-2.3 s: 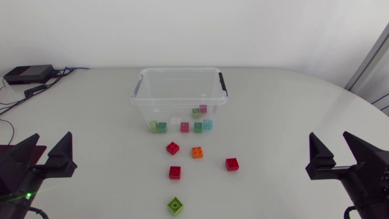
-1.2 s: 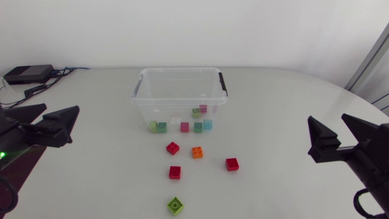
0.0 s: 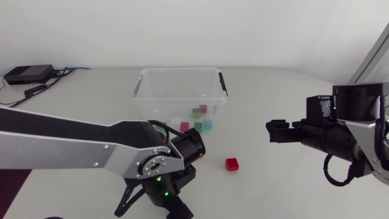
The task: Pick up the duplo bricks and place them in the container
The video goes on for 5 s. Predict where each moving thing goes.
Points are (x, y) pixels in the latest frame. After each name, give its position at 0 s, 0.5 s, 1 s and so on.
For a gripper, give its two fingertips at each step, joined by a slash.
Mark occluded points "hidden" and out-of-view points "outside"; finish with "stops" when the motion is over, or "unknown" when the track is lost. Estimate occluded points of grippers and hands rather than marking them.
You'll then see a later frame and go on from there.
lime green duplo brick: hidden hidden hidden (167, 131) (157, 77) hidden (163, 123) (163, 123) (163, 123) (163, 123) hidden
red duplo brick: (232, 164) (232, 164) (232, 164) (232, 164) hidden hidden hidden hidden hidden (190, 122) (190, 122)
robot's left gripper: (161, 200)/outside (171, 200)/(181, 214) (166, 208)/(172, 217) (159, 135)/(168, 141) (153, 82)/(162, 85) (157, 92)/(165, 94) (136, 79)/(161, 83) (146, 138)/(166, 157) (165, 162)/(174, 190) (168, 162)/(171, 188) (176, 166)/(176, 180)
robot's right gripper: (263, 128)/(291, 127) (260, 131)/(286, 130) (252, 139)/(278, 136) (229, 159)/(254, 159) (221, 169)/(242, 166) (230, 164)/(239, 162) (227, 110)/(237, 108) (206, 88)/(216, 86) (194, 83)/(216, 79) (212, 143)/(231, 127) (212, 177)/(228, 155)

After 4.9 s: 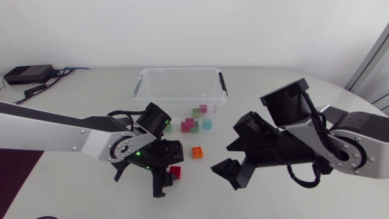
red duplo brick: (175, 173) (174, 173) (167, 130) (160, 87) (160, 80) (165, 99) (167, 110) stops
orange duplo brick: (197, 152) (197, 152) (197, 152) (197, 152) hidden hidden (210, 84) (199, 82) (189, 102) (184, 117) (184, 117)
red duplo brick: hidden (173, 148) (173, 148) (173, 148) (173, 148) (173, 148) (173, 148) (173, 148) (173, 148) (172, 149) (168, 127)
robot's left gripper: (175, 164)/(176, 182) (175, 171)/(175, 180) (150, 114)/(155, 123) (149, 66)/(157, 69) (152, 73)/(160, 75) (146, 75)/(168, 79) (133, 95)/(156, 108) (157, 140)/(173, 159) (163, 142)/(179, 158) (170, 146)/(179, 155) (166, 140)/(172, 146)
robot's right gripper: (211, 174)/(228, 152) (206, 174)/(225, 156) (193, 164)/(215, 154) (193, 159)/(212, 152) (196, 154)/(206, 151) (201, 146)/(210, 143) (209, 96)/(219, 94) (192, 83)/(201, 81) (189, 82)/(213, 79) (212, 94)/(241, 90) (237, 125)/(265, 119)

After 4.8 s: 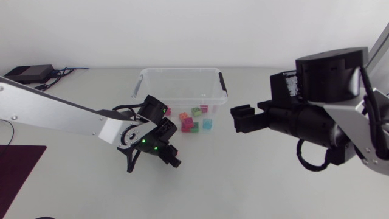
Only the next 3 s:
red duplo brick: (171, 150) (162, 92) (161, 102) (160, 112) (159, 116) stops
robot's left gripper: (170, 152)/(176, 157) (159, 93)/(167, 98) (154, 76)/(169, 81) (102, 49)/(134, 57) (33, 67)/(75, 73) (34, 107)/(73, 111) (51, 136)/(84, 138)
robot's right gripper: (229, 114)/(257, 108) (243, 134)/(271, 127) (253, 138)/(282, 129) (285, 119)/(320, 113) (311, 114)/(351, 109) (308, 128)/(346, 125) (303, 137)/(337, 136)

